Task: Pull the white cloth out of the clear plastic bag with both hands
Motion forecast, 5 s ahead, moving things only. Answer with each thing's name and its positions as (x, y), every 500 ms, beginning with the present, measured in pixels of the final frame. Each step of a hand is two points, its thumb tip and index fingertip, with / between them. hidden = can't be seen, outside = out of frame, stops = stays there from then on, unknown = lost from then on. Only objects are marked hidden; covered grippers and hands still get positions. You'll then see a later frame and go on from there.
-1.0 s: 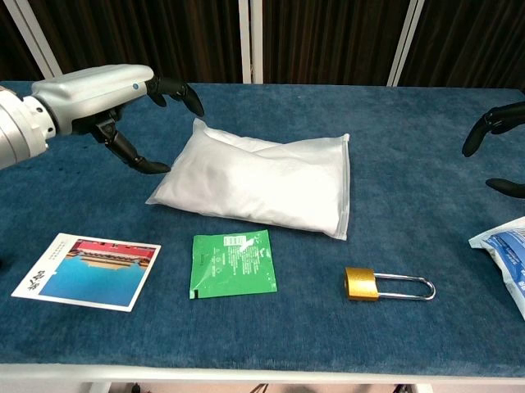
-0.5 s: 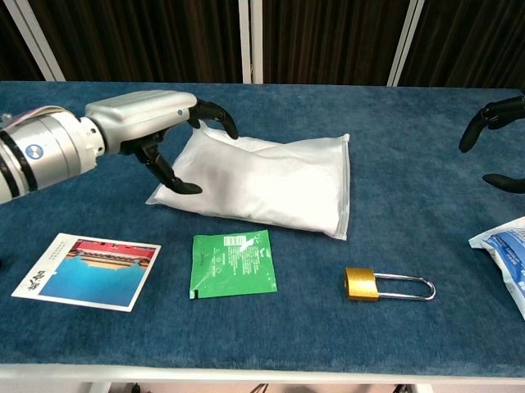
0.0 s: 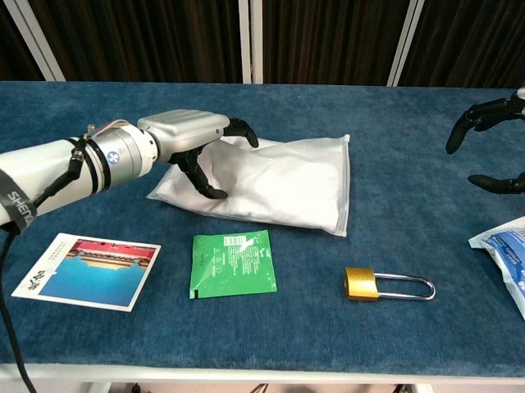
clear plastic bag: (259, 179) (266, 175) (274, 170) (273, 170) (274, 171) (273, 177) (267, 181) (261, 178) (263, 182) stops
white cloth: (258, 180) (264, 177) (271, 173) (270, 173) (272, 174) (272, 178) (267, 181) (264, 179) (271, 184) (275, 186) (274, 187)
left robot hand: (226, 195)/(256, 146) (237, 174)/(246, 148) (242, 170)/(248, 144) (242, 169)/(248, 144) (244, 168)/(250, 143) (247, 167)/(252, 144) (246, 167)/(251, 145) (220, 174)/(232, 146) (169, 171)/(193, 133) (152, 173)/(177, 142) (167, 152)/(186, 132)
right robot hand: (469, 179)/(450, 152) (435, 177)/(420, 155) (385, 178)/(379, 164) (367, 188)/(359, 173) (356, 196)/(344, 170) (350, 216)/(329, 178) (342, 227)/(324, 186) (351, 203)/(345, 187) (365, 200)/(360, 191) (369, 205)/(362, 195) (366, 207)/(360, 198)

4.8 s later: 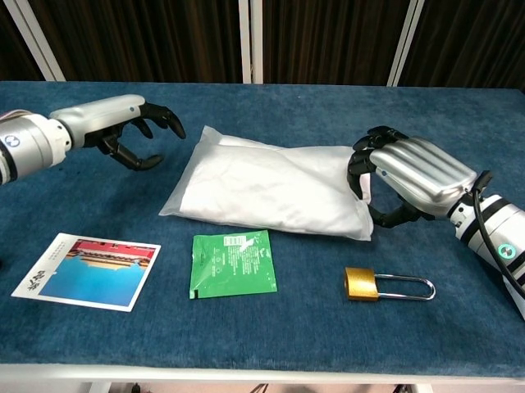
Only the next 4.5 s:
clear plastic bag: (266, 185) (264, 185) (262, 185) (260, 186) (255, 186) (235, 174) (180, 170) (164, 166) (152, 164) (152, 165)
white cloth: (275, 187) (274, 187) (272, 188) (271, 189) (271, 189) (279, 178) (322, 177) (359, 185) (389, 191) (390, 191)
left robot hand: (161, 158)/(183, 137) (177, 144)/(190, 126) (193, 147)/(207, 130) (205, 149)/(218, 134) (199, 145)/(203, 134) (162, 133)/(163, 124) (112, 134)/(114, 124) (93, 136)/(100, 114) (78, 138)/(89, 106) outside
right robot hand: (367, 207)/(360, 197) (365, 207)/(359, 198) (361, 209)/(355, 200) (359, 209)/(352, 200) (364, 206)/(358, 197) (375, 192)/(370, 183) (424, 177)/(419, 169) (471, 183)/(457, 156) (509, 188)/(487, 147) outside

